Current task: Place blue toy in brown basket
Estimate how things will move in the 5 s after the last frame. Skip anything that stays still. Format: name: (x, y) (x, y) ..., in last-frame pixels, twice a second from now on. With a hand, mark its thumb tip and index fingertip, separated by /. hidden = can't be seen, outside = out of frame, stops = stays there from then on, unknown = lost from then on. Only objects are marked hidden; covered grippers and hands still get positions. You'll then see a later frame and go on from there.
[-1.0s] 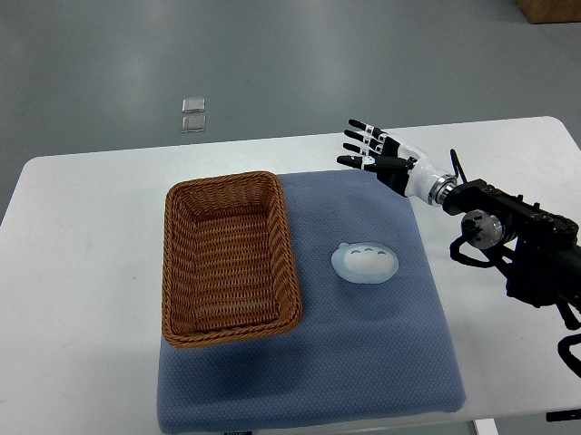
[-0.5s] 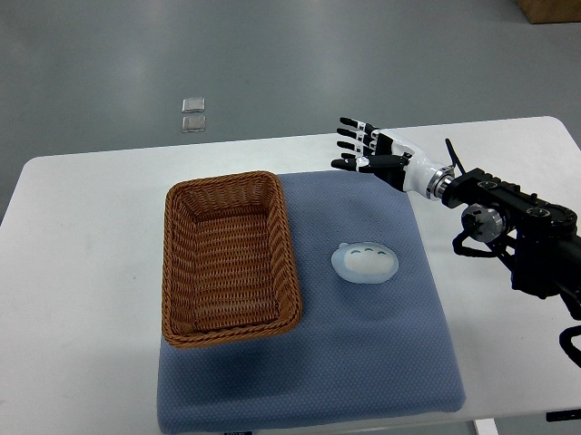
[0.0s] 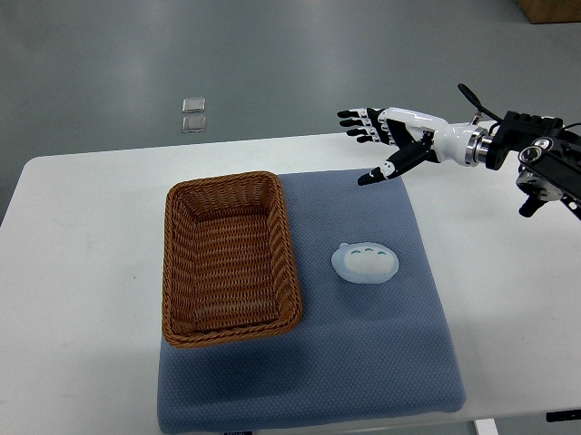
blue plush toy: (365, 263) (365, 263) (365, 263) (365, 263) (365, 262) (356, 244) (271, 214) (201, 238) (210, 256) (214, 282) (214, 282)
white and black robot hand: (359, 182)/(338, 114) (392, 233)/(344, 167) (402, 284)/(344, 221) (378, 286)/(331, 220) (371, 285)/(331, 227) (354, 254)/(334, 229) (269, 226)/(247, 199) (200, 252)/(168, 217) (218, 260)/(172, 205) (240, 210)/(214, 147) (271, 157)/(271, 101)

